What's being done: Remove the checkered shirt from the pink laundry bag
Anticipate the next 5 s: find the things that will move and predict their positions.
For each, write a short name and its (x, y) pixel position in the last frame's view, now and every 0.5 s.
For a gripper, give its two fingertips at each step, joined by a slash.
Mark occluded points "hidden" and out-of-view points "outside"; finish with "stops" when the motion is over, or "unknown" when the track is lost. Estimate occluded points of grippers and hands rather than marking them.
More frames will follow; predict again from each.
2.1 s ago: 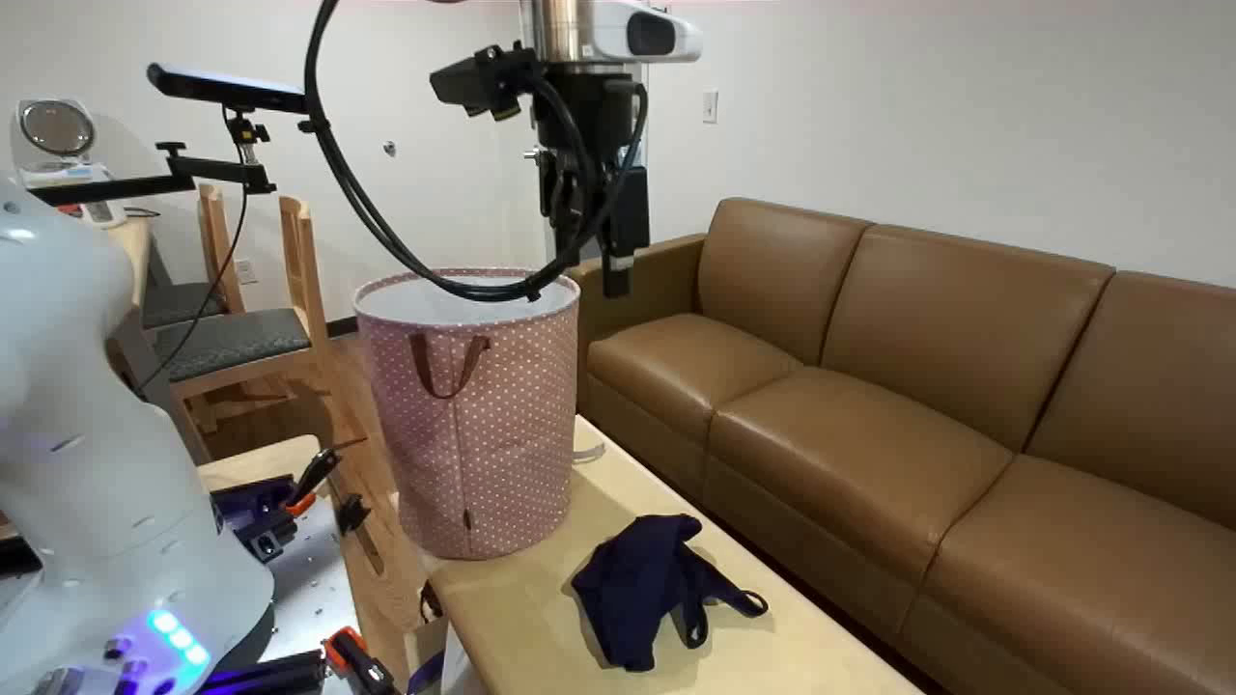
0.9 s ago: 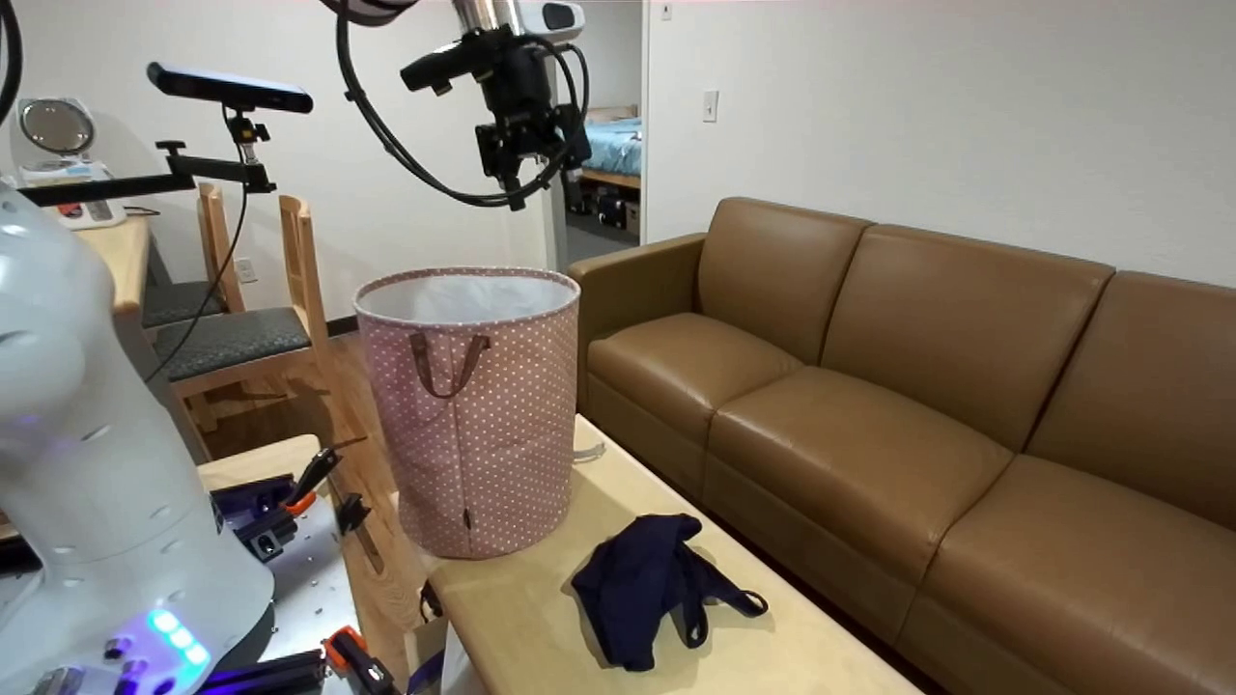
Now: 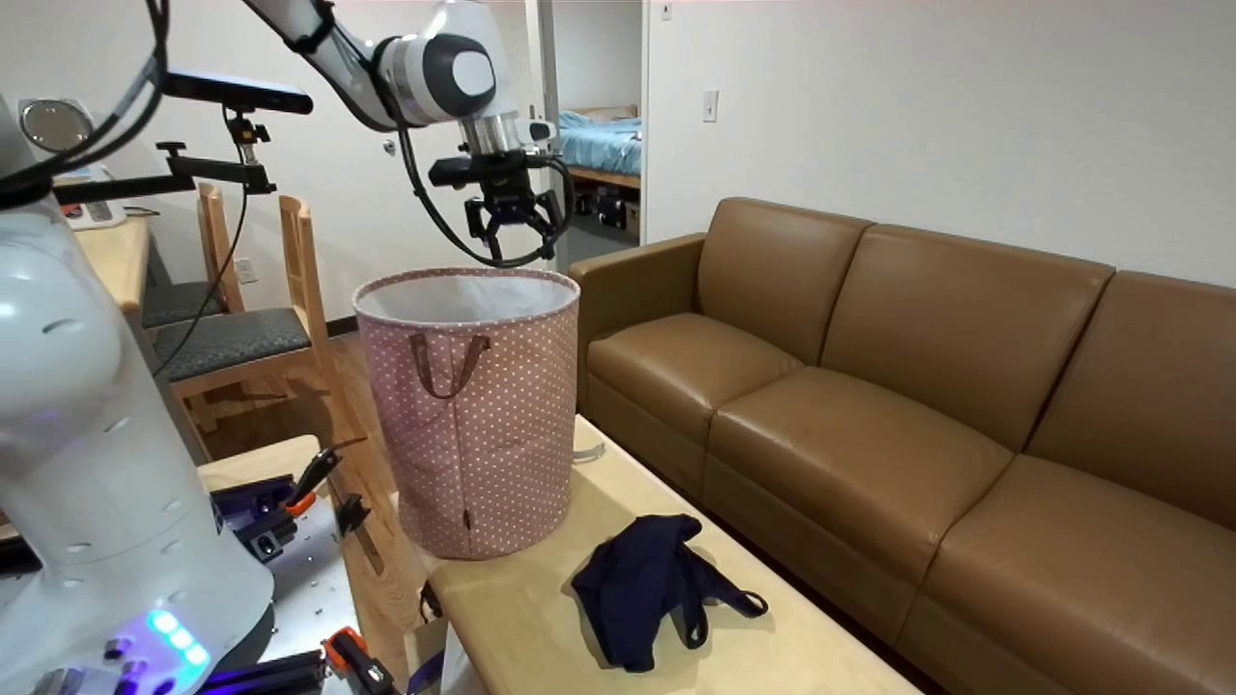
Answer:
gripper: (550, 258)/(502, 261) (548, 261)/(501, 264) (527, 272)/(482, 273) (523, 299)/(479, 303) (530, 325)/(488, 331) (525, 341)/(503, 344) (519, 338)/(516, 339) (521, 330)/(518, 330) (516, 309)/(513, 309) (508, 268)/(505, 269) (512, 238)/(498, 243)

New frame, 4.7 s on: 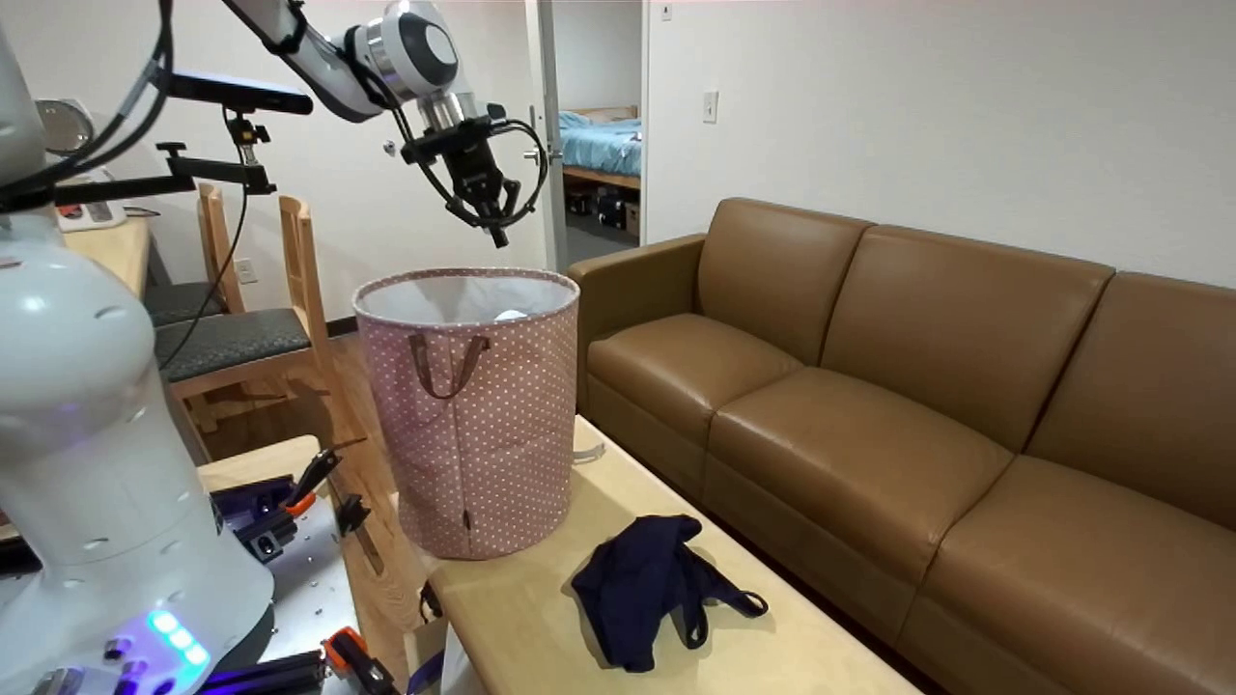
checkered shirt: (502, 359) (502, 359) (502, 359) (502, 359) (502, 359) (502, 359) hidden hidden (506, 359) (510, 341) (514, 309)
gripper: (506, 246)/(503, 247) (514, 237)/(493, 243) (516, 235)/(490, 244) (531, 250)/(486, 263) (545, 296)/(504, 305) (543, 337)/(503, 343) (535, 354)/(505, 357) (528, 354)/(518, 355) (527, 330)/(524, 330) (531, 295)/(527, 296) (539, 244)/(535, 245)

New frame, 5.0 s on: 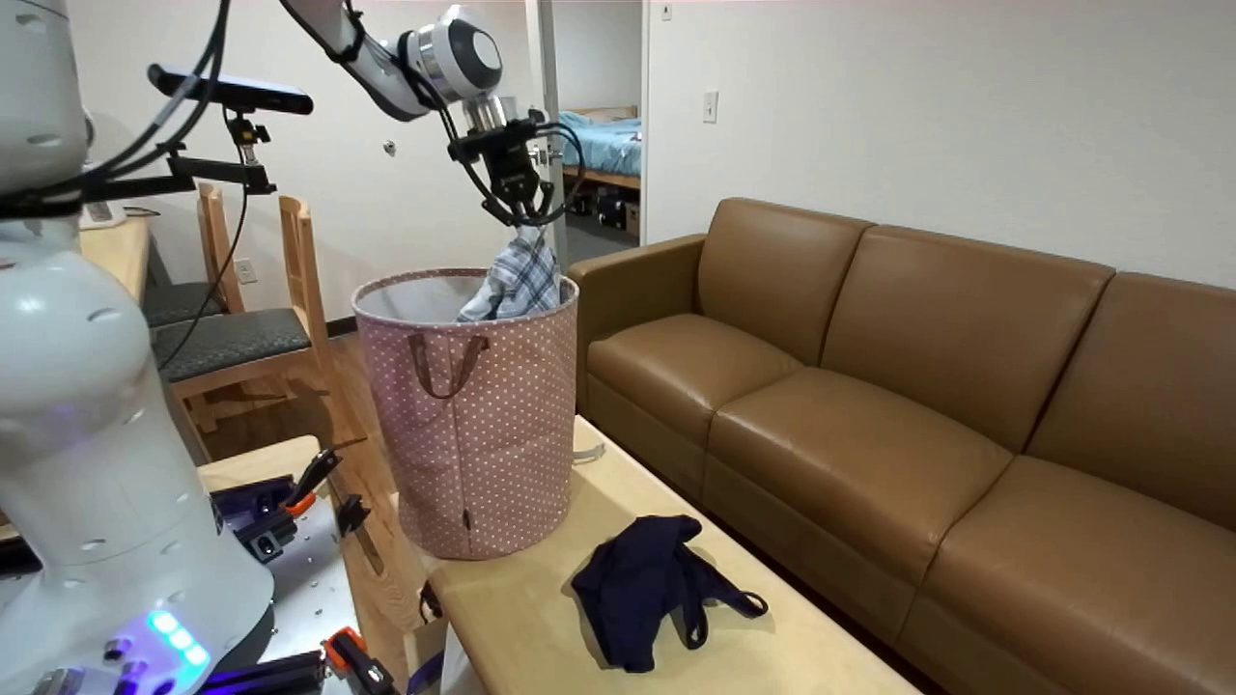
checkered shirt: (514, 309) (526, 259) (539, 209) (516, 145) (512, 135) (521, 149) (559, 198) (595, 246) (593, 287) (590, 325) (583, 361)
gripper: (539, 244)/(535, 245) (557, 176)/(553, 178) (566, 98)/(562, 100) outside/(518, 0) outside outside (625, 129)/(621, 131) (624, 126)/(620, 128) (625, 211)/(621, 212) (627, 223)/(623, 223) (635, 272)/(631, 271)

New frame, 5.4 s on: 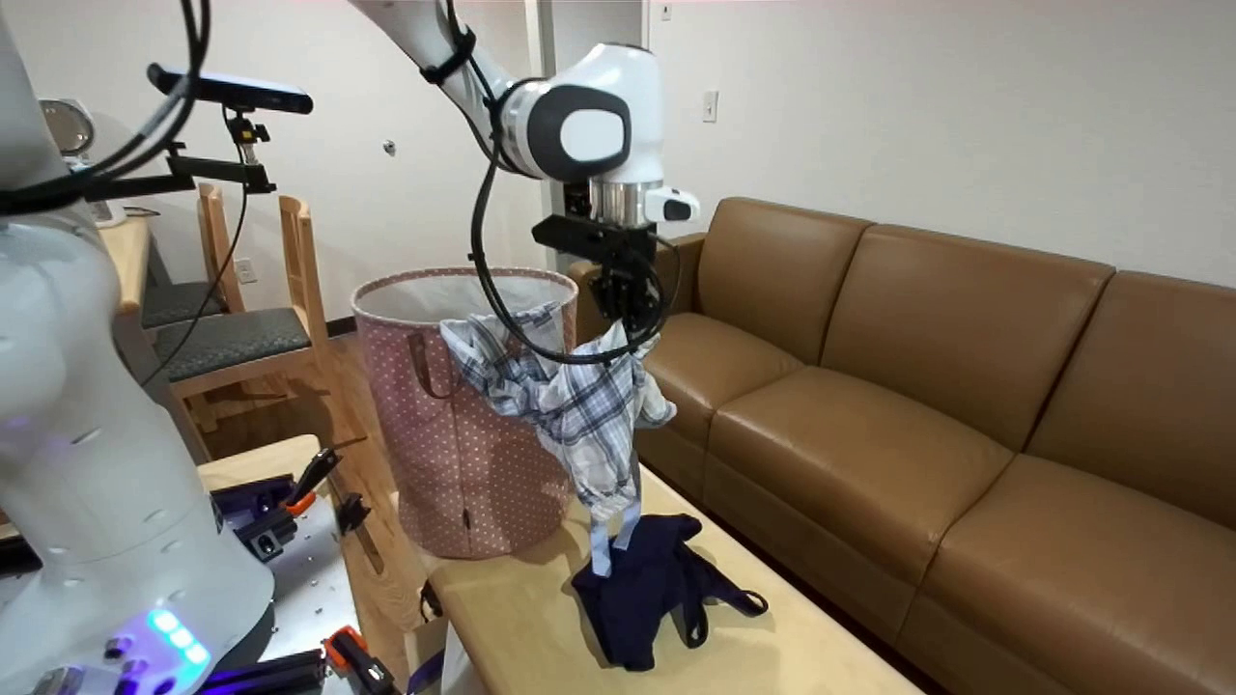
checkered shirt: (575, 404) (551, 429) (537, 438) (544, 446) (553, 471) stops
gripper: (628, 354)/(625, 353) (608, 431)/(605, 428) (610, 490)/(608, 487) (635, 496)/(632, 492) (661, 436)/(639, 420) (658, 385)/(617, 362) (609, 296)/(562, 282) (573, 301)/(523, 288) (558, 324)/(508, 311) (544, 337)/(518, 329) (542, 335)/(522, 330)

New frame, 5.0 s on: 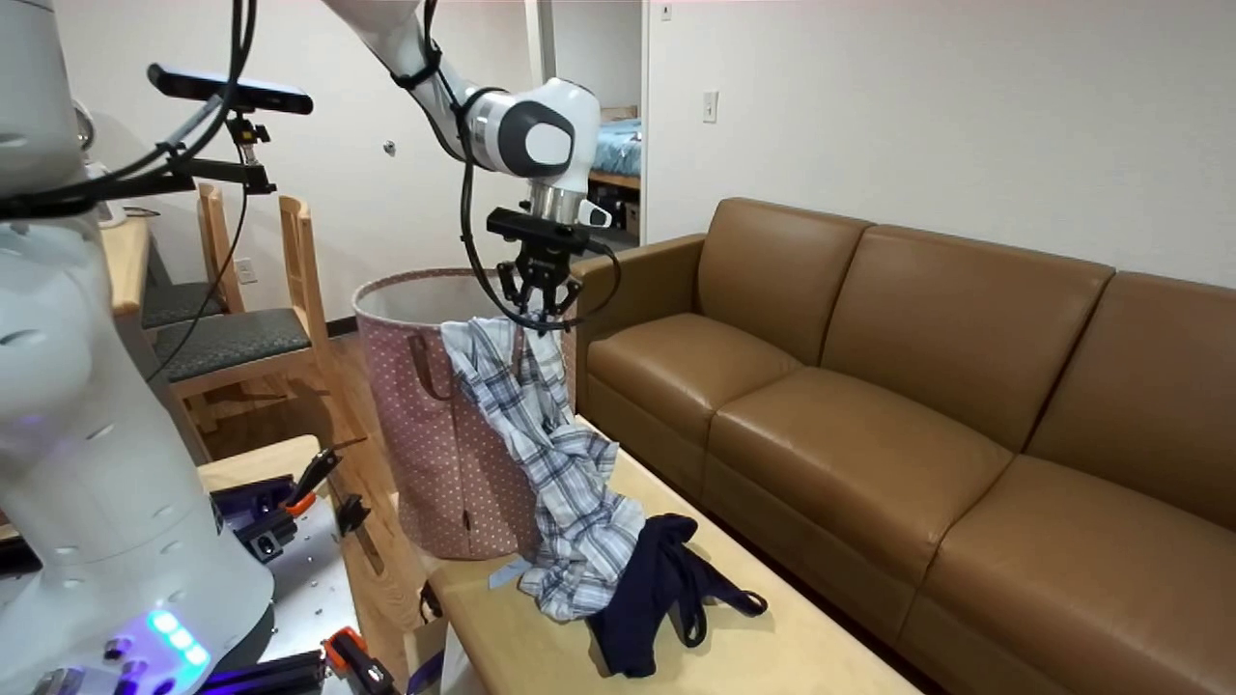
gripper: (542, 335)/(522, 330) (547, 323)/(534, 320) (545, 322)/(538, 321) (557, 315)/(532, 310) (549, 309)/(544, 308) (557, 310)/(536, 306) (570, 309)/(523, 301) (577, 309)/(524, 302) (569, 319)/(536, 315) (556, 320)/(547, 319) (557, 312)/(554, 311)

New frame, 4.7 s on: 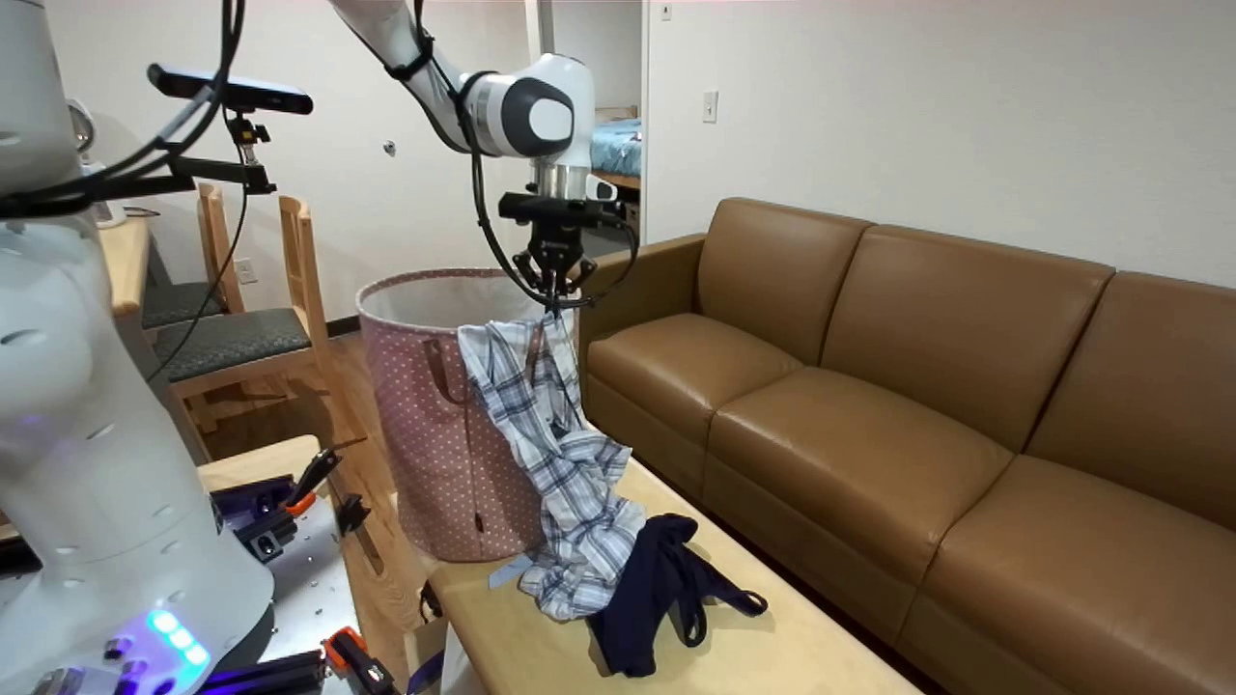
checkered shirt: (560, 469) (560, 465) (564, 465) (564, 480) (566, 490) (569, 499) stops
gripper: (555, 317)/(551, 317) (562, 307)/(558, 307) (578, 332)/(575, 331) (587, 380)/(584, 378) (595, 428)/(590, 425) (611, 437)/(586, 422) (611, 387)/(571, 361) (568, 344)/(525, 322) (528, 326)/(483, 307) (511, 339)/(477, 324) (499, 339)/(486, 333)

